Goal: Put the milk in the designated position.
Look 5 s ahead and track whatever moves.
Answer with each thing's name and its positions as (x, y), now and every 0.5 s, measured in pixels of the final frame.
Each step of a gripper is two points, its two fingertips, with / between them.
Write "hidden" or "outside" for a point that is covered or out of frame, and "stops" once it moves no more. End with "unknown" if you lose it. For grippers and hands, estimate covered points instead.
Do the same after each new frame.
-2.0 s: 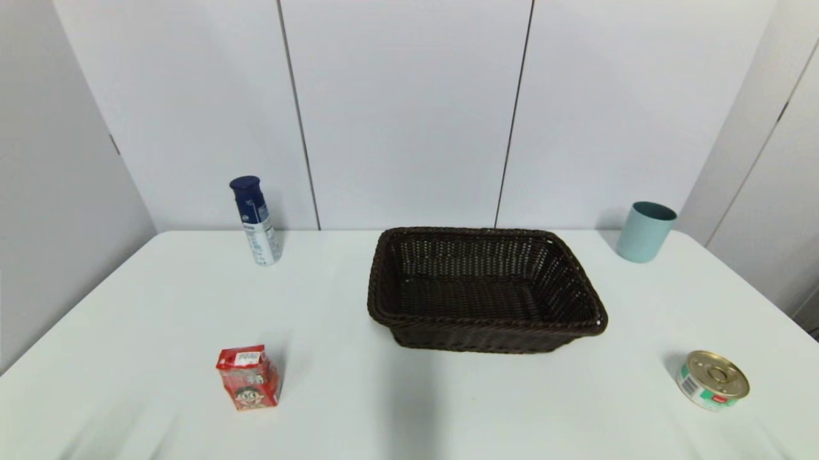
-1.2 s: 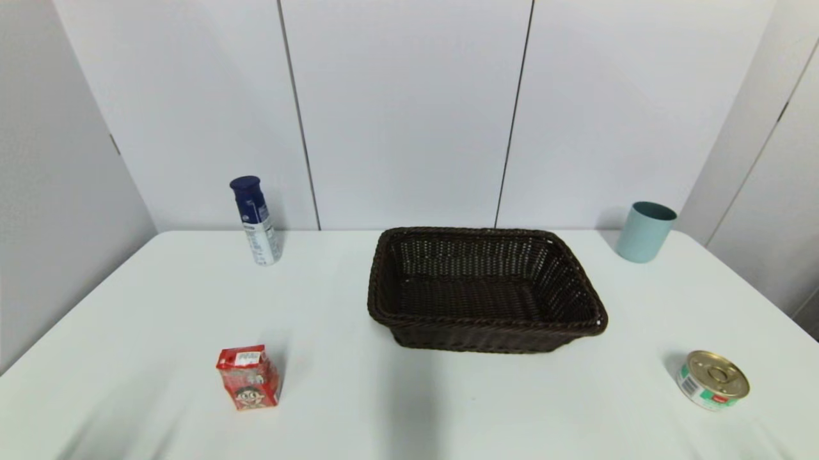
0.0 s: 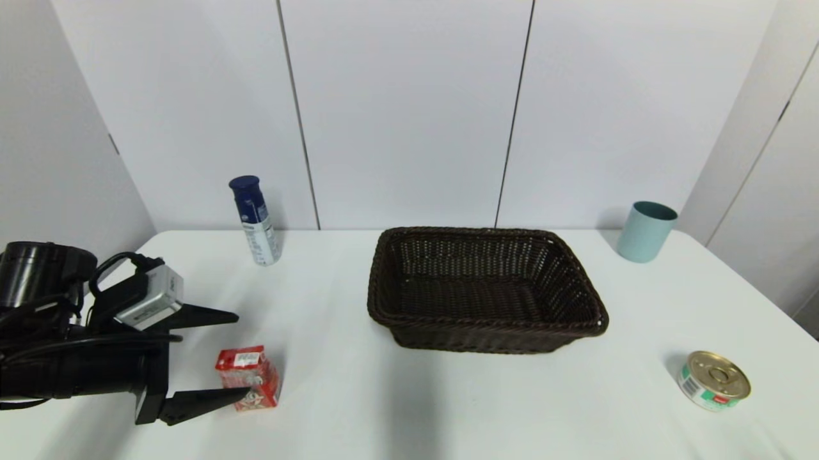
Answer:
red milk carton: (248, 377) (248, 376) (248, 376) (248, 376) (248, 376) (248, 376) (251, 357) (270, 275) (320, 182) (364, 183) (409, 185)
robot's left gripper: (239, 319)/(251, 386) (241, 317)/(252, 378) (228, 341)/(230, 412) (240, 330)/(240, 401) (247, 336)/(245, 407) (248, 349)/(248, 382) (248, 360)/(248, 370) (251, 253)/(253, 261) (330, 157)/(334, 164) (403, 181)/(407, 187) (413, 177)/(418, 183)

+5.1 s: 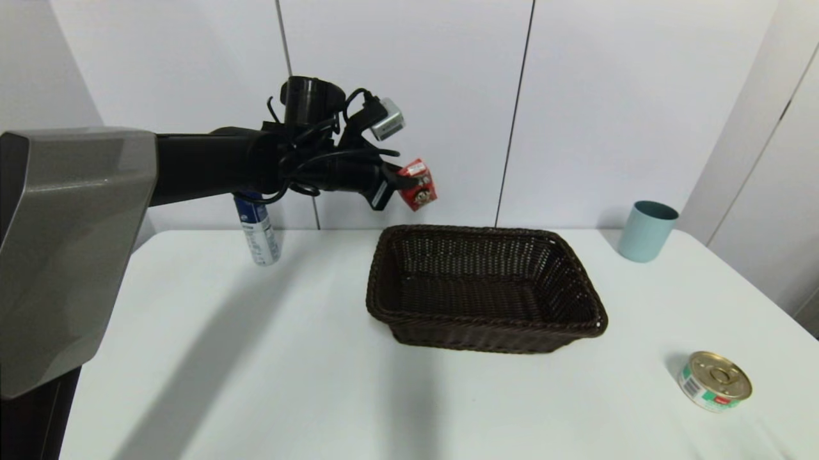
red milk carton: (415, 185) (414, 192) (414, 200) (413, 209) (414, 223) (414, 237) (415, 244) stops
robot's left gripper: (413, 172)/(417, 177) (409, 178)/(414, 183) (410, 189)/(414, 194) (414, 193)/(418, 198) (409, 188)/(426, 207) (405, 183)/(430, 210) (374, 161)/(406, 190) (297, 163)/(335, 193) (167, 225)/(229, 262) outside/(75, 394) outside

